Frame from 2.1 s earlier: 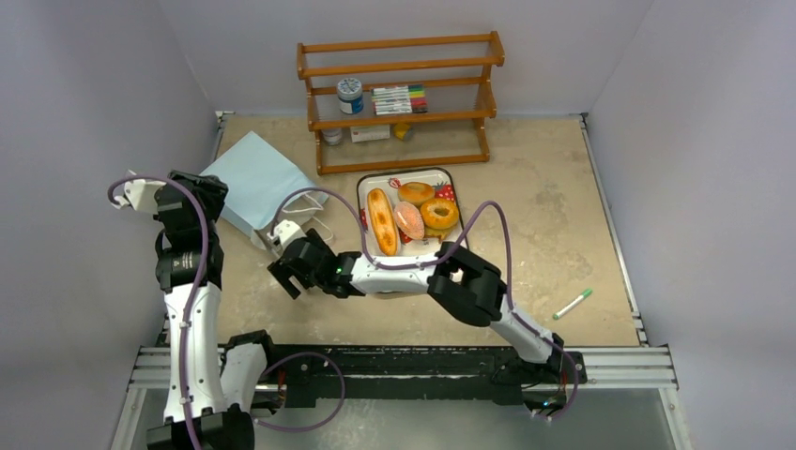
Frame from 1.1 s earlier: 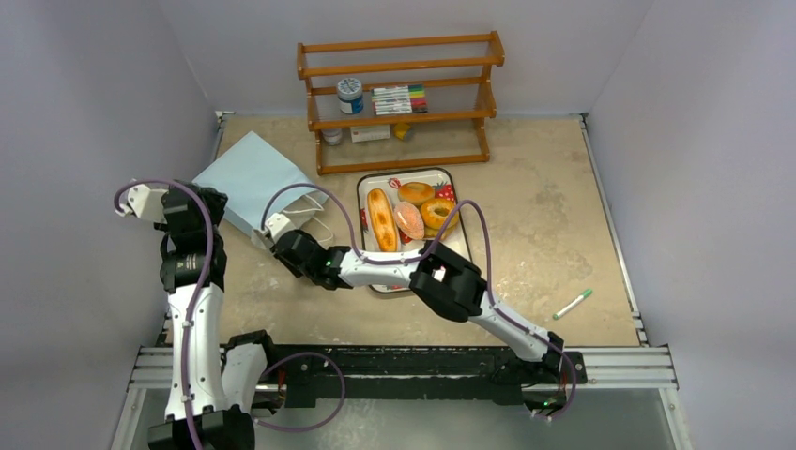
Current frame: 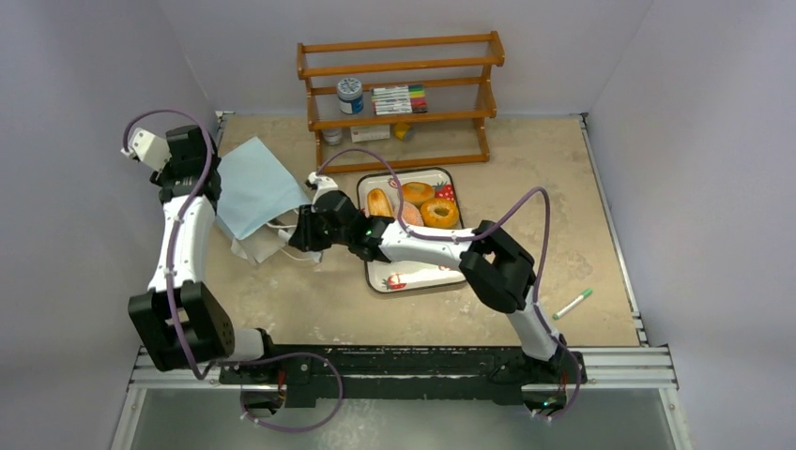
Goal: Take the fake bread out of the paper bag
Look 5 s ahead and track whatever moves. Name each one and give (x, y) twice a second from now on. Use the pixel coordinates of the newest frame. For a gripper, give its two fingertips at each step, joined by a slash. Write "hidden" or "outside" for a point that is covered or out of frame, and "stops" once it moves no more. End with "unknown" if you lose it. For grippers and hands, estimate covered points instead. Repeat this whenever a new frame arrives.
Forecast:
light blue paper bag: (257, 198) (255, 198) (255, 198) (255, 195) (255, 194) (255, 193) (255, 193) (255, 190) (256, 185) (259, 182) (275, 187)
metal tongs with white handle: (290, 240) (279, 241) (274, 236) (272, 231) (270, 228) (265, 224) (271, 228) (269, 224) (265, 215) (270, 215) (296, 220)
robot's left gripper: (190, 182)/(201, 162) (185, 166)/(196, 148) (191, 160)/(202, 143) (197, 162)/(207, 146) (197, 163)/(207, 147) (199, 161)/(209, 146) (200, 161)/(209, 146) (202, 160)/(211, 145) (204, 158)/(212, 143) (207, 158)/(215, 143) (224, 166)/(232, 152)
robot's right gripper: (291, 242)/(298, 240) (283, 243)/(290, 244) (278, 237)/(284, 240) (274, 225)/(279, 230) (277, 229)/(283, 234) (270, 222)/(275, 227) (278, 230)/(283, 235) (274, 217)/(279, 222) (272, 214)/(278, 219) (272, 217)/(274, 218) (304, 223)/(307, 225)

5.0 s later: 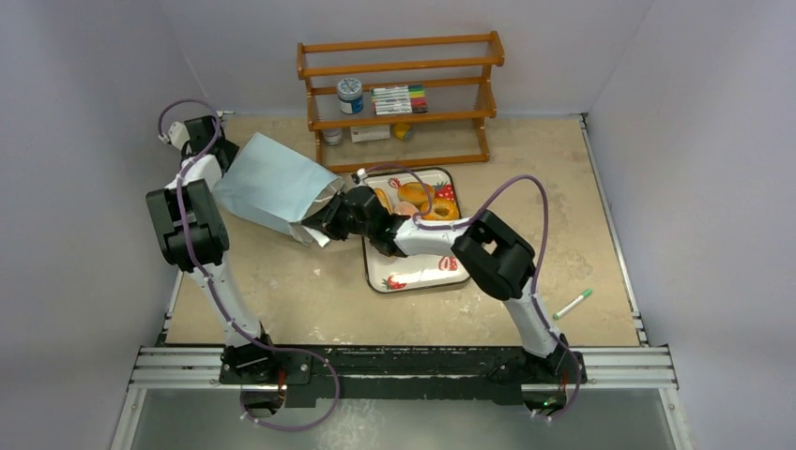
fake bread slice: hidden (302, 220) (323, 226) (353, 238) (395, 226) (417, 241) (420, 258) (423, 260) (425, 265) stops
metal tongs with white handle: (297, 220) (331, 250) (365, 269) (398, 286) (429, 278) (445, 288) (448, 302) (453, 306) (458, 303) (463, 302) (468, 288)
robot's left gripper: (225, 166)/(232, 152) (205, 142)/(213, 125) (210, 133)/(220, 114) (226, 143)/(240, 125) (249, 167)/(265, 150) (254, 168)/(270, 152) (265, 171)/(281, 156) stops
robot's right gripper: (305, 224)/(308, 226) (335, 253)/(338, 254) (369, 275)/(373, 275) (408, 300)/(412, 300) (440, 287)/(445, 288) (450, 299)/(454, 301) (451, 309)/(457, 313) (454, 311)/(462, 316) (460, 308)/(469, 314) (466, 306)/(474, 312) (470, 297)/(478, 302)

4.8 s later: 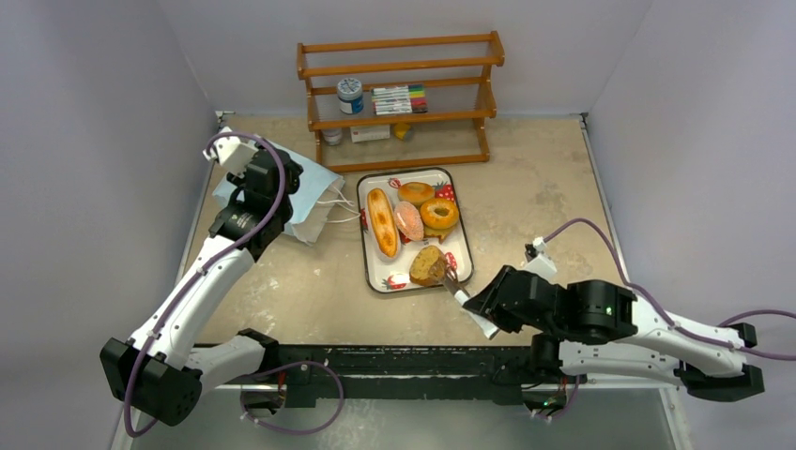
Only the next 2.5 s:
metal tongs with white handle: (465, 302) (472, 272) (489, 214) (500, 197) (501, 210) (500, 213)
robot's left gripper: (270, 171)/(285, 156) (269, 173)/(285, 158) (272, 180)/(288, 166) (271, 192)/(287, 178) (267, 204)/(283, 190) (263, 203)/(281, 188)
robot's right gripper: (466, 304)/(475, 310) (470, 277)/(478, 282) (483, 227)/(491, 231) (510, 202)/(517, 205) (492, 217)/(505, 221) (488, 185)/(519, 197)

